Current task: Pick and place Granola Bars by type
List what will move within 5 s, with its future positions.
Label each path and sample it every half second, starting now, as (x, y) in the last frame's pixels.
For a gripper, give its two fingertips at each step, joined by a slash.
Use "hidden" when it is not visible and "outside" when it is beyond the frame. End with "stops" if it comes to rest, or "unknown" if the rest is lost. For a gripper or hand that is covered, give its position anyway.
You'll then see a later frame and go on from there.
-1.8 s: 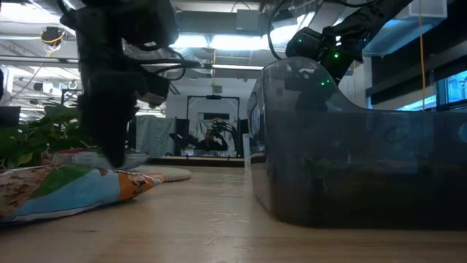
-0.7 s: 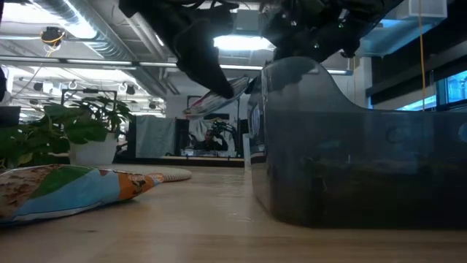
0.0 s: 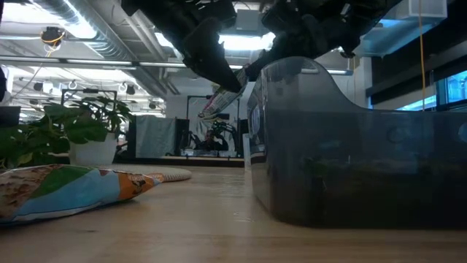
white and red granola bar: (225, 94) (228, 94) (235, 95) (256, 93) (281, 91) hidden hidden hidden hidden hidden hidden
robot's left gripper: (238, 90)/(239, 90) (242, 87)/(243, 86) (239, 89)/(241, 88) (217, 107)/(219, 107) (215, 109)/(216, 105) (214, 109)/(216, 104) (215, 108)/(218, 103) (213, 109)/(218, 100) (212, 107)/(217, 92) (214, 104)/(219, 88) (196, 92)/(202, 68)
robot's right gripper: (247, 71)/(241, 78) (243, 73)/(239, 78) (242, 75)/(240, 78) (270, 65)/(267, 68) (297, 64)/(293, 69) (305, 94)/(301, 97) (313, 109)/(309, 111) (323, 119)/(312, 123) (314, 112)/(307, 117) stops

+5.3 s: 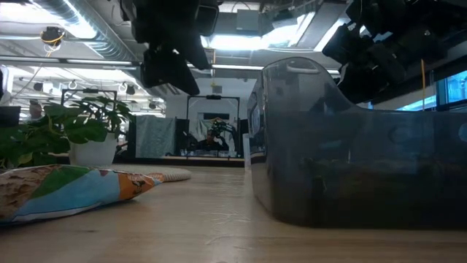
blue, green and orange granola bar: (70, 192) (70, 192) (70, 192) (70, 192) (70, 192) (69, 192) (65, 191) (59, 190) (50, 184) (72, 168) (144, 137)
robot's left gripper: (197, 94)/(204, 70) (201, 94)/(209, 72) (201, 97)/(209, 69) (188, 95)/(200, 56) (154, 108)/(167, 67) (102, 193)/(109, 176) (92, 202)/(88, 189) (95, 201)/(90, 187) (76, 202)/(66, 204) (86, 200)/(78, 203) (139, 146)/(135, 142)

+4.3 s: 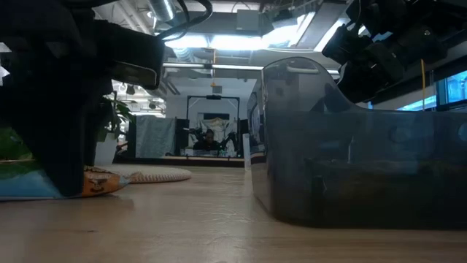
blue, green and orange granola bar: (44, 180) (115, 149) (187, 118) (233, 88) (236, 86) (236, 85) (233, 87) (235, 90) hidden hidden hidden
robot's left gripper: (81, 201)/(72, 204) (102, 181)/(95, 180) (210, 111)/(210, 107) (251, 81)/(252, 84) (251, 78)/(253, 83) (252, 76)/(254, 80) (251, 76)/(252, 81) (238, 54)/(241, 59) (205, 55)/(208, 55) (203, 59)/(205, 55) (202, 61)/(205, 57)
robot's right gripper: (314, 112)/(308, 117) (314, 111)/(307, 117) (298, 81)/(293, 93) (285, 53)/(285, 77) (257, 57)/(262, 78) (249, 66)/(253, 78) (251, 69)/(253, 76) (254, 75)/(255, 81) (284, 70)/(286, 74) (285, 113)/(289, 116) (286, 128)/(289, 131)

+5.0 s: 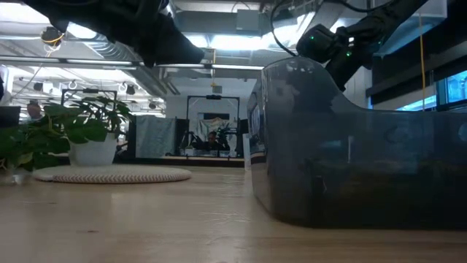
robot's left gripper: (202, 61)/(205, 57) (200, 66)/(202, 62) (200, 66)/(202, 62) (200, 67)/(202, 63) (185, 72)/(187, 67) (151, 68)/(151, 62) (137, 69)/(137, 62) (130, 68)/(131, 61) stops
robot's right gripper: (286, 128)/(289, 131) (294, 133)/(297, 135) (298, 137)/(302, 138) (310, 110)/(317, 112) (340, 91)/(338, 101) (364, 71)/(354, 85) (379, 53)/(362, 69) (366, 51)/(359, 66) (360, 57)/(355, 69) (359, 74)/(355, 83) (359, 74)/(355, 83)

